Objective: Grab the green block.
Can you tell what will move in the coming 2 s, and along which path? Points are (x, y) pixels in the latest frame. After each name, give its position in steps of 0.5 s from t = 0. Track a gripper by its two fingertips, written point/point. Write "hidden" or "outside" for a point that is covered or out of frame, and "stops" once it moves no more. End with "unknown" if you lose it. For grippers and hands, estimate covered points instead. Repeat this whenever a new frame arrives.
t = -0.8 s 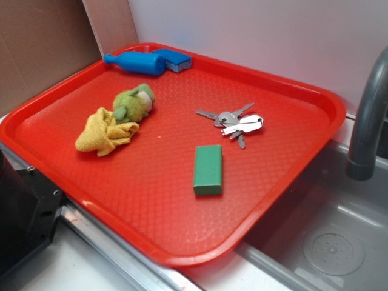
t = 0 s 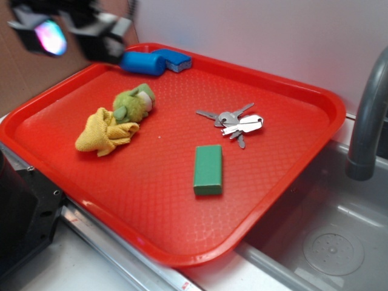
green block: (208, 170) (208, 170) (208, 170) (208, 170) (191, 170)
robot's right gripper: (69, 69)/(115, 75) (177, 136)/(230, 139) (189, 152)/(240, 154) (190, 165)/(240, 170) (185, 163)/(221, 169)

